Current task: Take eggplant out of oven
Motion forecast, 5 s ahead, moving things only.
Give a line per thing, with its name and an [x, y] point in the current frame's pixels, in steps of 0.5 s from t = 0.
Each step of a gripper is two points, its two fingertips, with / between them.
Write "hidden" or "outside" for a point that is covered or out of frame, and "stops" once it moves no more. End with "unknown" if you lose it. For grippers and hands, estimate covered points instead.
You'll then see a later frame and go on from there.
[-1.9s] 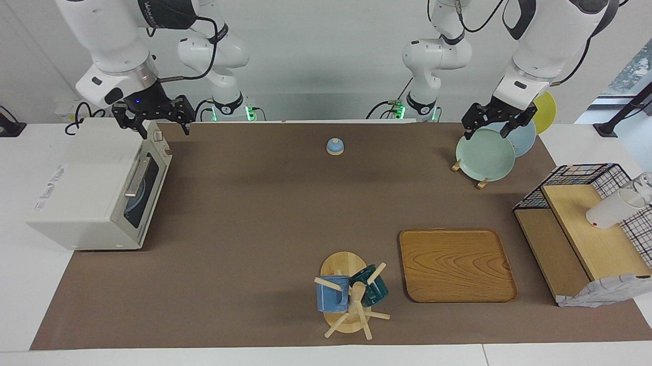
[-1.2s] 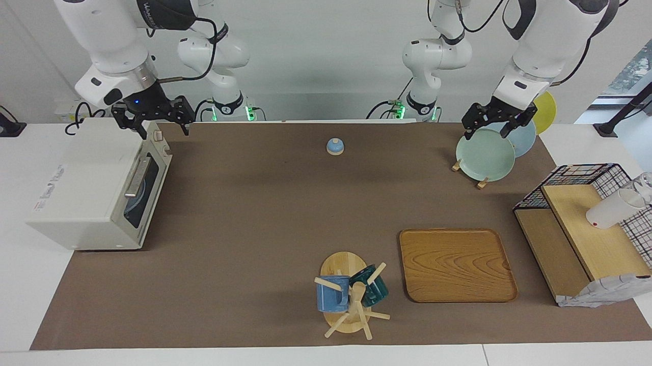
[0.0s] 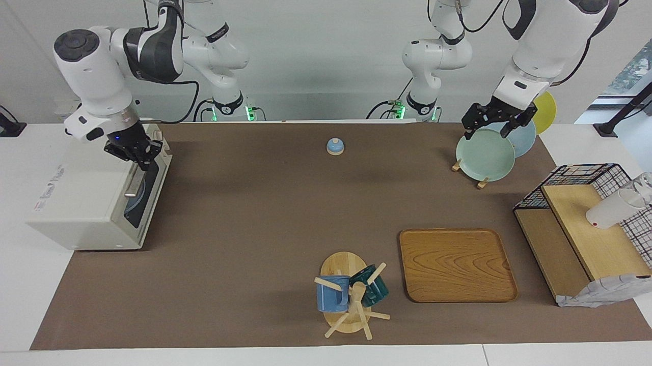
oven door: [144, 196] [144, 196] [144, 196] [152, 195] [168, 198] [174, 202] [178, 205] stops
light blue plate: [128, 194] [128, 194] [128, 194] [130, 193] [137, 191] [140, 192] [142, 194] stops
dark purple eggplant: hidden hidden hidden [114, 209] [121, 209] [125, 209] [130, 209] stops
robot's right gripper: [144, 169]/[144, 169] [140, 173]/[140, 173] [141, 174]/[141, 174] [164, 180]/[164, 180] [195, 197]/[196, 197] [202, 204]/[203, 204] [207, 209]/[207, 209] [211, 207]/[212, 207] [179, 191]/[192, 191] [175, 196]/[187, 195] [171, 194]/[183, 193]

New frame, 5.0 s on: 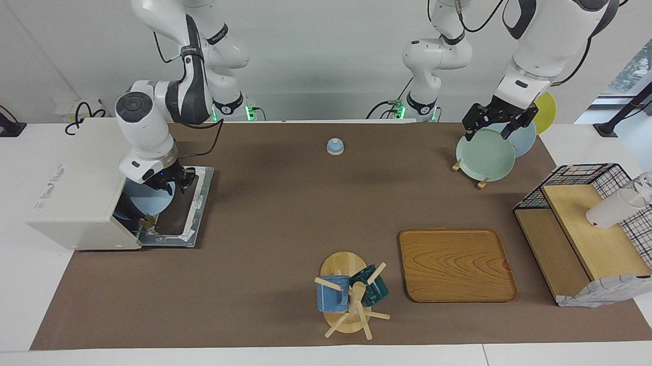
light blue plate: [146, 196] [146, 197] [146, 200] [147, 204] [198, 193] [242, 180] [301, 172] [330, 175] [337, 182] stops
dark purple eggplant: [132, 209] [133, 210] [137, 214] [143, 214] [187, 207] [229, 193] [291, 183] [322, 184] [336, 183] stops
robot's left gripper: [471, 138]/[504, 136] [471, 139]/[504, 136] [471, 139]/[504, 136] [471, 140]/[505, 137] [471, 140]/[505, 137] [471, 140]/[505, 138] [471, 140]/[504, 138] [472, 140]/[505, 138] [474, 142]/[506, 139] [463, 152]/[491, 144] [403, 169]/[426, 156]
robot's right gripper: [170, 194]/[182, 193] [168, 195]/[179, 193] [171, 195]/[172, 195] [176, 195]/[177, 195] [225, 184]/[226, 184] [281, 167]/[282, 167] [325, 161]/[326, 161] [359, 172]/[360, 172] [361, 174]/[371, 172] [311, 166]/[318, 165] [246, 194]/[246, 194]

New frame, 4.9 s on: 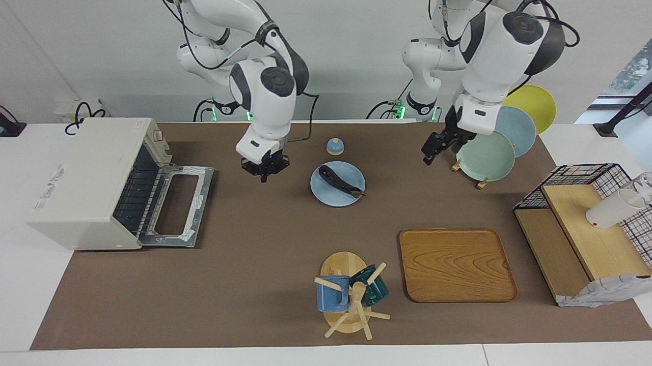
oven door: [178, 205] [178, 205] [178, 205] [178, 205] [178, 205] [178, 205] [176, 204] [166, 198] [152, 194] [144, 196] [144, 196]
dark purple eggplant: [340, 182] [340, 182] [340, 182] [340, 182] [340, 182] [341, 183] [375, 190] [436, 216] [454, 236] [456, 260] [455, 265]
robot's left gripper: [419, 165]/[443, 153] [360, 184]/[378, 167] [337, 194]/[351, 176] [331, 195]/[344, 177] [330, 192]/[340, 179] [333, 189]/[338, 183] [367, 192]/[375, 187] [431, 218]/[441, 216] [450, 255]/[460, 255] [451, 259]/[462, 259] [449, 257]/[480, 256]
robot's right gripper: [255, 187]/[255, 187] [230, 202]/[230, 202] [224, 205]/[225, 205] [218, 210]/[219, 210] [212, 211]/[212, 211] [208, 212]/[208, 212] [204, 211]/[204, 211] [185, 200]/[185, 200] [151, 188]/[152, 188] [138, 176]/[139, 176] [153, 155]/[153, 155]

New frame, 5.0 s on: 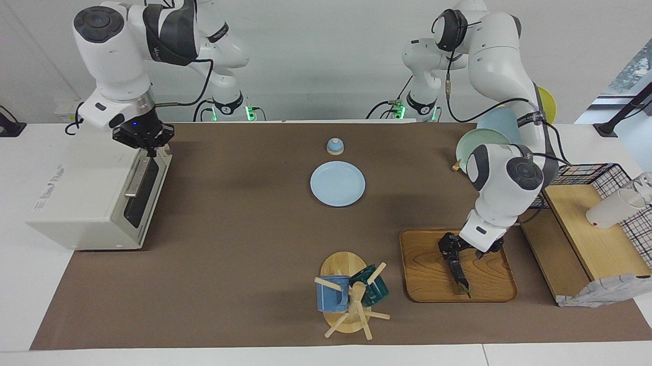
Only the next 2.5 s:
robot's left gripper: [450, 256]/[481, 255] [467, 208]/[501, 205] [470, 150]/[504, 147] [461, 143]/[494, 139] [469, 135]/[503, 132] [468, 134]/[501, 132]
robot's right gripper: [154, 154]/[154, 154] [159, 150]/[170, 149] [146, 148]/[183, 143] [153, 144]/[191, 139] stops

